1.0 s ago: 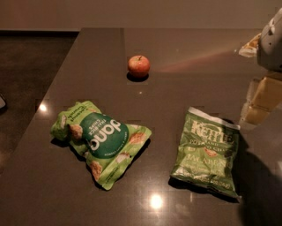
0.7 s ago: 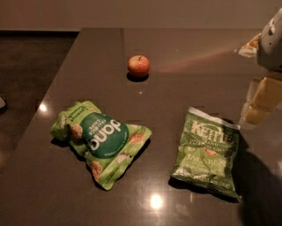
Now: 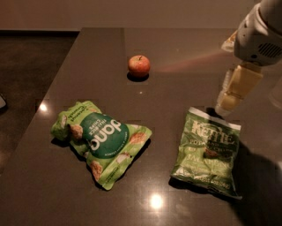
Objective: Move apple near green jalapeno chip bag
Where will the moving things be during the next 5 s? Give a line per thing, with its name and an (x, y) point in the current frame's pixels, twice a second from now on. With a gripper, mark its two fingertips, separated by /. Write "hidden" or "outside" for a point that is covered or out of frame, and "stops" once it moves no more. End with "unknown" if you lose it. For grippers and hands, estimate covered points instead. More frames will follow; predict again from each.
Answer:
red apple: (139, 67) (139, 67) (139, 67) (139, 67) (139, 67) (139, 67) (139, 67) (139, 67) (139, 67) (140, 65) (147, 64)
robot gripper: (221, 112)/(224, 48) (197, 100)/(205, 44) (179, 92)/(190, 44) (165, 85)/(178, 46) (154, 82)/(168, 48) (145, 80)/(160, 51) (136, 78)/(151, 53) (131, 78)/(147, 57) (130, 78)/(145, 60) (133, 74)/(142, 62) (140, 72)/(148, 60)

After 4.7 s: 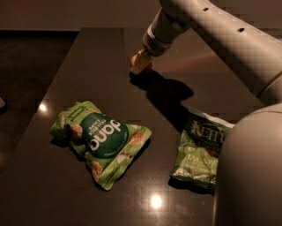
red apple: (141, 64) (149, 63) (159, 66) (169, 73) (177, 83) (182, 90) (187, 96) (187, 97) (189, 97) stops
robot gripper: (134, 72)/(143, 60) (143, 71)/(151, 59) (152, 75)/(160, 62) (163, 83)/(169, 68) (172, 93)/(177, 77) (177, 101)/(182, 84) (182, 107)/(186, 90) (182, 109)/(187, 92) (184, 109)/(188, 92) (185, 109)/(189, 92) (186, 109)/(190, 92)

